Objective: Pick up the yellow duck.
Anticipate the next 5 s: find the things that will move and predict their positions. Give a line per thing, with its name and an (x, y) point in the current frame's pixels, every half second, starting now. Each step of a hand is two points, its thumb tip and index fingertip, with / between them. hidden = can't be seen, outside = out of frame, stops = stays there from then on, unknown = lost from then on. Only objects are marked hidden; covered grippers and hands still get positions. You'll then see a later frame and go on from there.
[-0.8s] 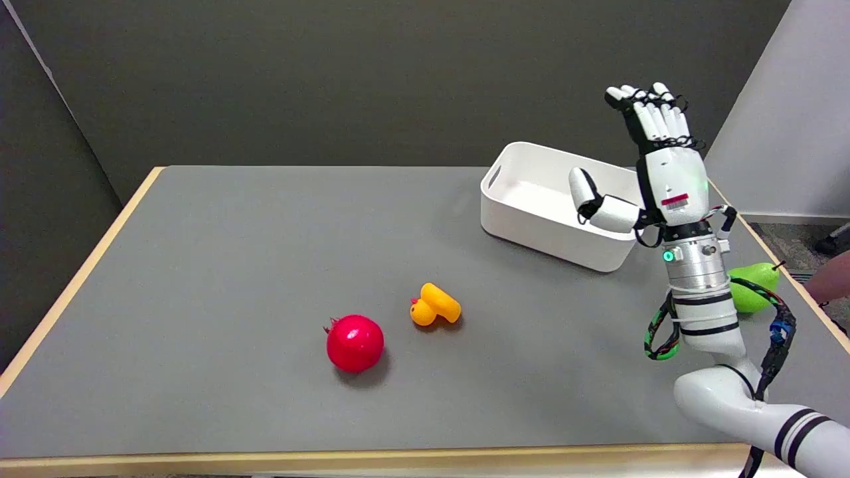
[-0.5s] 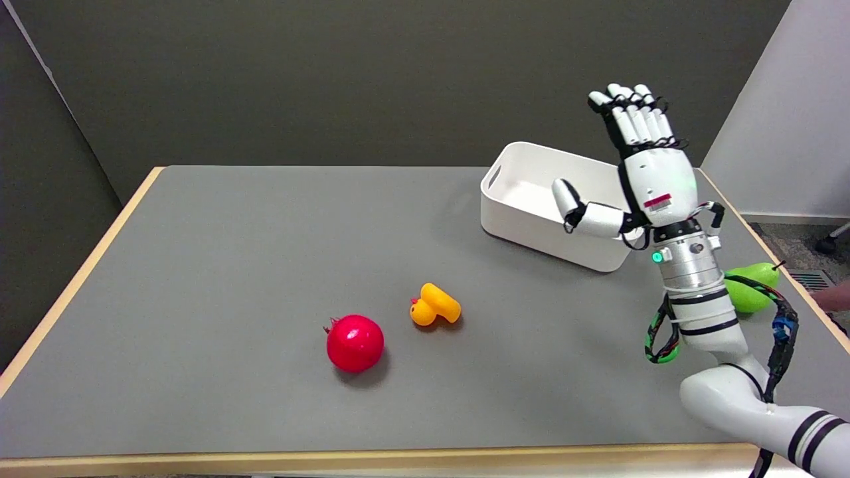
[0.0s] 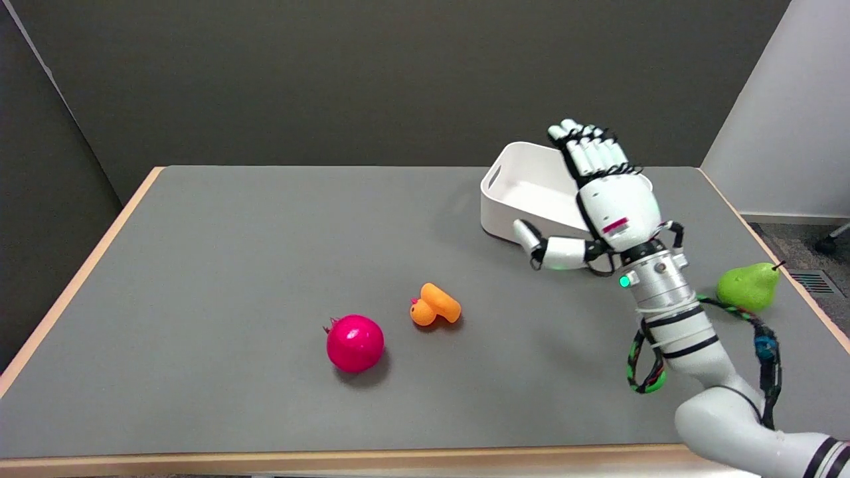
white five-fingered robot hand: (518, 222)/(552, 129) (457, 262)/(493, 175) (446, 277)/(487, 193) (435, 292)/(482, 211) (424, 307)/(477, 228) (427, 301)/(484, 229) (413, 306)/(470, 237) (386, 317)/(441, 250) (402, 326)/(451, 256) (401, 321)/(452, 256) (396, 319)/(444, 253)

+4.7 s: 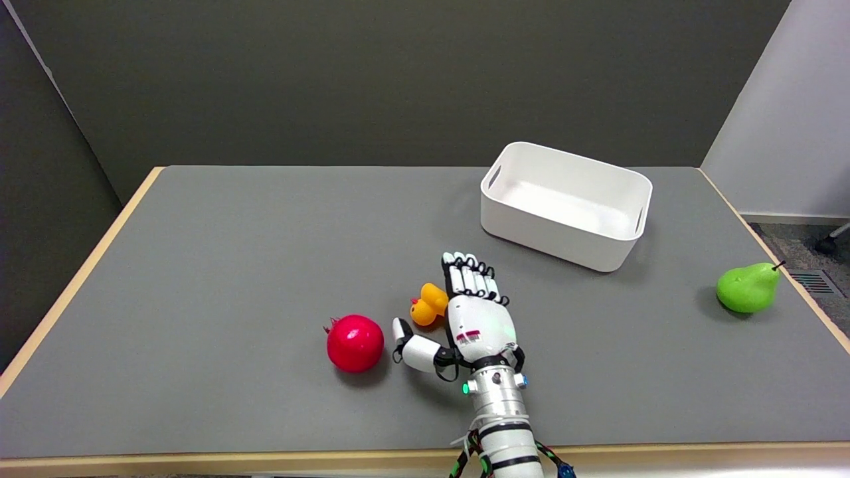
yellow rubber duck: (436, 305) (436, 305) (436, 305) (436, 305) (438, 304) (449, 298) stops
white five-fingered robot hand: (397, 320)/(446, 255) (396, 318)/(443, 252) (394, 315)/(440, 249) (396, 314)/(438, 247) (411, 316)/(444, 247) (426, 311)/(446, 241) (426, 307)/(445, 233) (427, 307)/(446, 232) (429, 309)/(447, 236) stops

